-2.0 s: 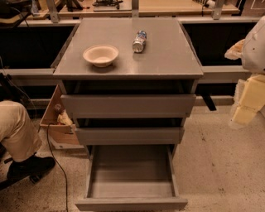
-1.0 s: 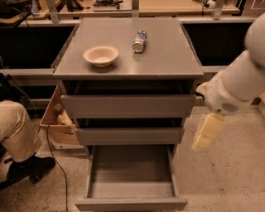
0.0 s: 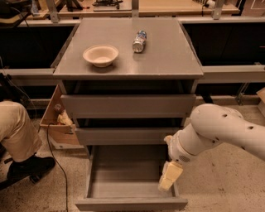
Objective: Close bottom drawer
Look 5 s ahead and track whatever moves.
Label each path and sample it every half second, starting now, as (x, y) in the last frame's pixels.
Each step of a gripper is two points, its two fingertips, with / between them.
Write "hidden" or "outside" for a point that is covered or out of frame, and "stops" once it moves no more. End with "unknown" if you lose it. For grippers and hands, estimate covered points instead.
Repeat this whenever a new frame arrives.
robot gripper with yellow fingers: (162, 189)/(165, 139) (160, 190)/(164, 141) (155, 193)/(160, 145) (148, 197)/(153, 153) (142, 201)/(146, 161) (139, 205)/(144, 167) (139, 207)/(145, 169) (142, 208)/(149, 171) (145, 208)/(151, 173) (146, 208)/(151, 175) (146, 207)/(149, 178)

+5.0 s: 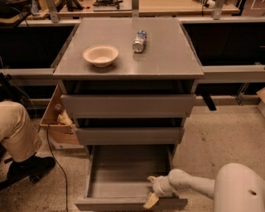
grey bottom drawer: (131, 176) (131, 172) (131, 170) (131, 167) (131, 163) (131, 157) (131, 154) stops
robot gripper with yellow fingers: (146, 207)/(149, 178) (144, 201)/(148, 178) (143, 199)/(148, 173) (142, 195)/(146, 169) (139, 187)/(140, 170) (137, 178)/(138, 171) (137, 173)/(138, 167) (138, 183)/(142, 157) (139, 183)/(143, 158) (142, 180)/(144, 166) (146, 178)/(147, 176)

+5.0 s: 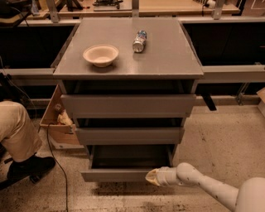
grey bottom drawer: (131, 154) (131, 154) (131, 154) (131, 154) (131, 154) (131, 154) (131, 150) (131, 148) stops
robot gripper with yellow fingers: (146, 178)/(147, 176) (146, 178)/(147, 176) (147, 179)/(148, 176) (148, 179)/(149, 176) (149, 179)/(150, 177) (148, 177)/(149, 175) (145, 173)/(146, 171) (142, 171)/(143, 169) (143, 170)/(144, 168) (142, 169)/(143, 167) (140, 168)/(141, 166)

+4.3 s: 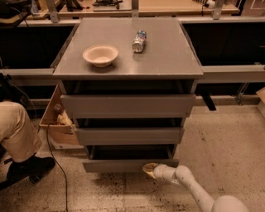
grey bottom drawer: (131, 147) (131, 147) (131, 146) (131, 146) (130, 145) (131, 143) (131, 142) stops
robot gripper with yellow fingers: (143, 169)/(144, 167) (141, 168)/(142, 166) (139, 168)/(140, 166) (137, 167)/(138, 165) (136, 165)/(137, 163) (130, 162)/(131, 160) (128, 159)/(129, 157) (130, 157)/(131, 155) (143, 161)/(144, 159) (160, 164)/(161, 162) (174, 163)/(175, 160)

